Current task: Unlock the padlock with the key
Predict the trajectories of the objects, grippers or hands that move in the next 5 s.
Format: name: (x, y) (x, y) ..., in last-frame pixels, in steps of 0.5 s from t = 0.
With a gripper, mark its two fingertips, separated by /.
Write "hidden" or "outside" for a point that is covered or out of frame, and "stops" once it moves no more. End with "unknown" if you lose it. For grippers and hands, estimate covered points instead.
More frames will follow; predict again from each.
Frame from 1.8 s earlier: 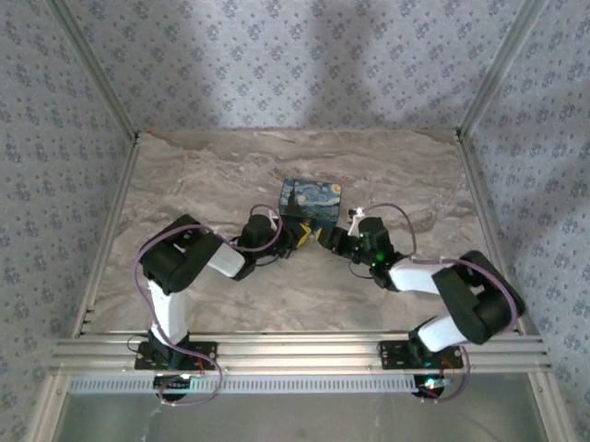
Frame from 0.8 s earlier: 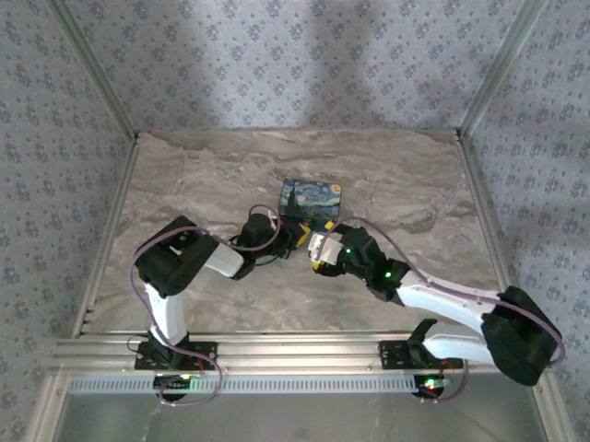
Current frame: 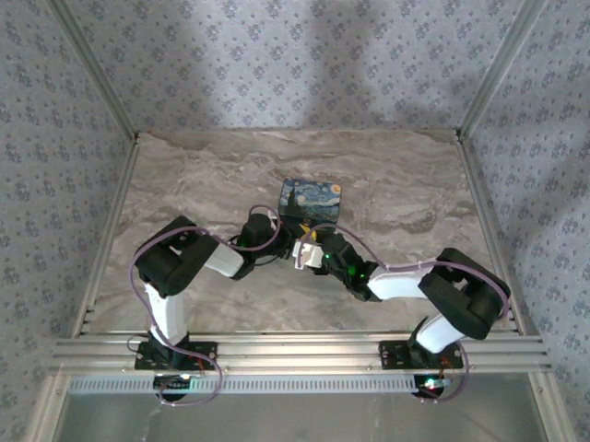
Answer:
robot's right gripper: (309, 250)/(314, 235) (309, 247)/(313, 235) (312, 241)/(313, 237) (314, 236)/(315, 233) (313, 237)/(316, 231) (318, 246)/(321, 238) (315, 247)/(317, 239) (315, 243)/(317, 236) (313, 242)/(316, 236) (313, 238)/(314, 237) (313, 236)/(314, 236)

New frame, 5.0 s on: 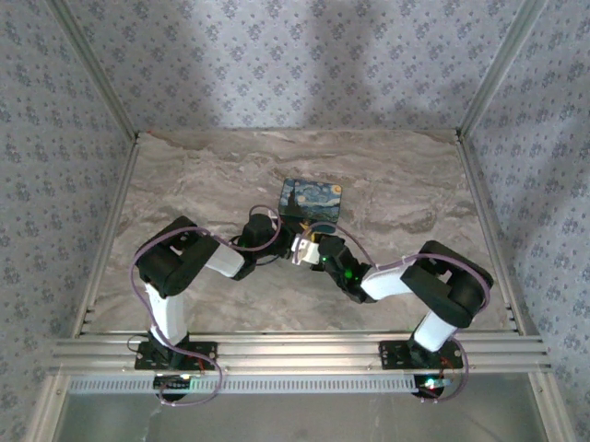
small silver key: (312, 237) (312, 237) (314, 238) (318, 240) (319, 244) (317, 248) (314, 247) stops
robot's left gripper: (308, 232)/(308, 231) (308, 231)/(308, 231) (306, 235)/(309, 229) (280, 227)/(288, 215) (266, 189)/(284, 180) (276, 201)/(292, 195) (275, 206)/(288, 200) (269, 216)/(282, 211) stops
robot's right gripper: (314, 236)/(314, 236) (312, 236)/(312, 236) (313, 239)/(313, 239) (321, 244)/(322, 244) (320, 247)/(321, 247) (318, 250)/(319, 251) (320, 242)/(329, 244) (316, 219)/(326, 219) (318, 229)/(328, 229) (310, 232)/(318, 232) (310, 233)/(315, 233)

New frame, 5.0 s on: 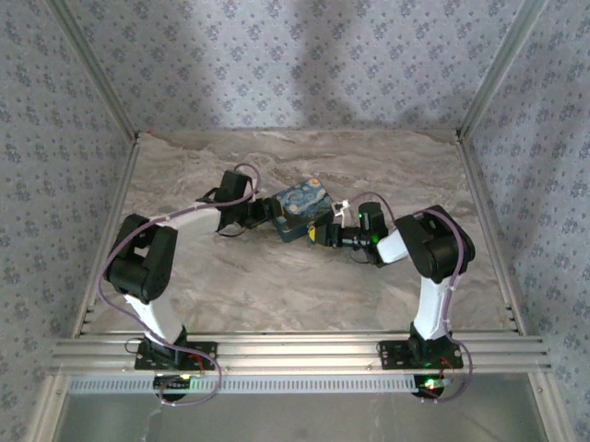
small blue padlock: (312, 237) (310, 238) (310, 237) (310, 237) (309, 237) (308, 238) (311, 234) (321, 226) (328, 230) (337, 270) (334, 289)
small silver key: (311, 246) (307, 246) (307, 246) (308, 246) (307, 245) (303, 245) (306, 241) (317, 232) (325, 237) (334, 278) (335, 298)
robot's left gripper: (268, 218)/(281, 213) (268, 219)/(280, 213) (267, 221)/(280, 215) (267, 221)/(280, 215) (267, 221)/(280, 215) (267, 221)/(280, 215) (267, 222)/(279, 217) (265, 224)/(280, 218) (240, 204)/(263, 196) (189, 216)/(218, 204) (189, 219)/(218, 207)
robot's right gripper: (310, 233)/(315, 233) (312, 233)/(313, 233) (314, 231)/(317, 232) (311, 230)/(317, 230) (307, 230)/(312, 230) (310, 232)/(311, 232) (315, 229)/(315, 229) (323, 223)/(324, 223) (334, 223)/(334, 223) (338, 267)/(339, 267) (333, 284)/(333, 284)

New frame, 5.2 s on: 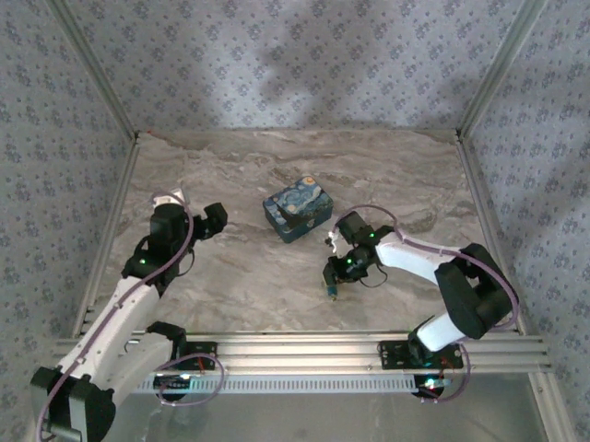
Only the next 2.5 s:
robot's left gripper: (190, 219)/(218, 208) (182, 211)/(212, 200) (149, 217)/(184, 208) (146, 233)/(179, 223) (156, 224)/(189, 218) (167, 218)/(199, 216)
robot's right gripper: (326, 282)/(332, 281) (338, 239)/(353, 236) (387, 216)/(421, 221) (388, 213)/(420, 213) stops

